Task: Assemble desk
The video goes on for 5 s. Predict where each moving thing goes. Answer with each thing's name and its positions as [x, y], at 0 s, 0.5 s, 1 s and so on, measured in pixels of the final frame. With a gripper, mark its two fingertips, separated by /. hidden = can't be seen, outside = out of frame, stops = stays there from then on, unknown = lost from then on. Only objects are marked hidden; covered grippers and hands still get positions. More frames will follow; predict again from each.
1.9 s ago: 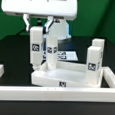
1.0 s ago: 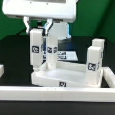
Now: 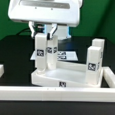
white desk leg: [41, 53] [41, 54] [41, 55] [41, 56] [41, 56] [41, 55] [41, 55] [41, 55] [41, 55] [41, 55] [40, 55]
gripper: [37, 39]/[47, 40] [37, 40]/[47, 41] [37, 42]/[47, 43] [37, 42]/[47, 44] [36, 42]/[49, 44] [32, 41]/[53, 44] [30, 38]/[52, 41] [31, 37]/[53, 39] [30, 43]/[51, 44] [31, 45]/[49, 46] [35, 45]/[44, 46]

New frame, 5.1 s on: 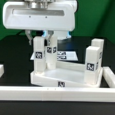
white desk leg: [40, 55] [40, 55] [40, 55] [42, 56] [43, 56] [43, 56] [43, 56] [43, 56] [43, 56] [44, 56] [44, 57]
white desk top with legs: [67, 74] [68, 74] [68, 74] [69, 74] [70, 74] [70, 74] [70, 74] [70, 74] [69, 74] [70, 74] [70, 74]
gripper: [35, 45]/[44, 46] [34, 45]/[42, 46] [37, 45]/[41, 47] [41, 46]/[42, 48] [40, 45]/[43, 49] [35, 45]/[48, 48] [32, 46]/[52, 47] [33, 46]/[55, 46] [34, 46]/[50, 46] [37, 46]/[47, 46] [37, 46]/[46, 47]

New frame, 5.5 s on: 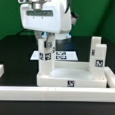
white desk leg: [45, 57] [46, 57] [46, 57] [46, 57] [46, 57] [46, 57] [45, 57] [43, 57] [43, 57] [43, 57] [44, 58]
white desk top with legs: [71, 74] [72, 74] [72, 74] [72, 74] [72, 74] [72, 74] [70, 74] [68, 74] [68, 74] [69, 74] [69, 74]
gripper: [42, 46]/[47, 47] [43, 46]/[46, 48] [39, 46]/[52, 49] [36, 47]/[56, 48] [36, 48]/[58, 48] [34, 48]/[55, 47] [40, 48]/[49, 48] [38, 48]/[48, 48] [38, 48]/[46, 49] [41, 48]/[46, 50] [43, 48]/[47, 50]

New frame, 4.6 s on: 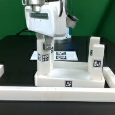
gripper: [43, 48]/[46, 50] [42, 47]/[48, 51] [39, 48]/[53, 51] [37, 48]/[58, 50] [35, 49]/[57, 49] [36, 49]/[53, 49] [40, 49]/[49, 49] [39, 49]/[49, 50] [41, 49]/[48, 50] [43, 49]/[48, 51] [40, 48]/[54, 52]

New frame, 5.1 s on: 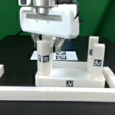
gripper: [39, 48]/[55, 52] [36, 49]/[57, 51] [34, 50]/[56, 50] [33, 50]/[54, 49] [39, 50]/[48, 50] [38, 50]/[48, 50] [40, 49]/[48, 51] [42, 50]/[48, 52] [38, 49]/[53, 53] [34, 49]/[55, 52] [33, 50]/[55, 51]

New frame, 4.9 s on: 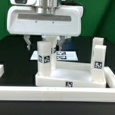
white desk leg: [44, 59] [44, 59] [44, 59] [43, 59] stops
gripper: [33, 50]/[55, 51] [33, 51]/[54, 50] [37, 51]/[49, 50] [38, 50]/[47, 51] [38, 50]/[48, 51] [40, 50]/[46, 52] [42, 50]/[45, 52] [38, 49]/[51, 53] [35, 50]/[56, 52] [32, 51]/[55, 51] [33, 52]/[51, 51]

